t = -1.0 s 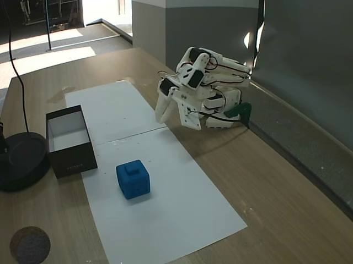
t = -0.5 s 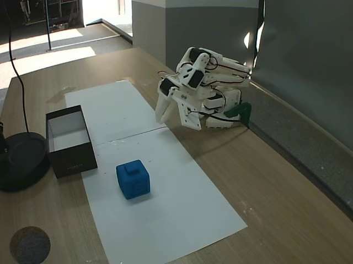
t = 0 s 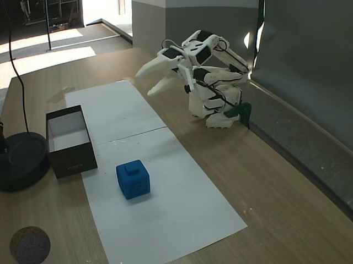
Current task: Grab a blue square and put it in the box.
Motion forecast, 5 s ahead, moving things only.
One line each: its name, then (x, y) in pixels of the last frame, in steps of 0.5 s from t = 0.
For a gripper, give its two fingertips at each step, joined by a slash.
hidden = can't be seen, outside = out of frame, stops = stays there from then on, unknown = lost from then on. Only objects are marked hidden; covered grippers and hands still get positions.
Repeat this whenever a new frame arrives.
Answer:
blue cube: (133, 179) (133, 179) (133, 179) (133, 179) (133, 178) (132, 173) (131, 169) (131, 166) (131, 163) (109, 129) (60, 95)
gripper: (147, 96)/(135, 81) (148, 112)/(122, 114) (151, 146)/(124, 168) (151, 164)/(125, 189) (150, 172)/(130, 192) (149, 172)/(148, 174) (151, 167)/(130, 191) (132, 154)/(105, 173) (135, 157)/(125, 164) (114, 125)/(103, 129) (64, 91)/(54, 88)

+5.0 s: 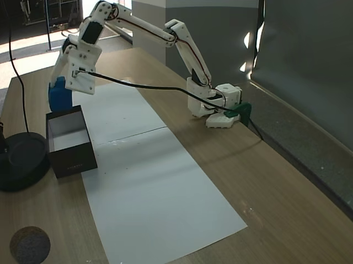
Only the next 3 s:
blue cube: (60, 95) (65, 135) stops
gripper: (64, 91)/(54, 88) (69, 108)/(44, 103) (101, 31)/(101, 31) (152, 35)/(152, 35) (144, 73)/(144, 73) (144, 120)/(144, 120) unknown

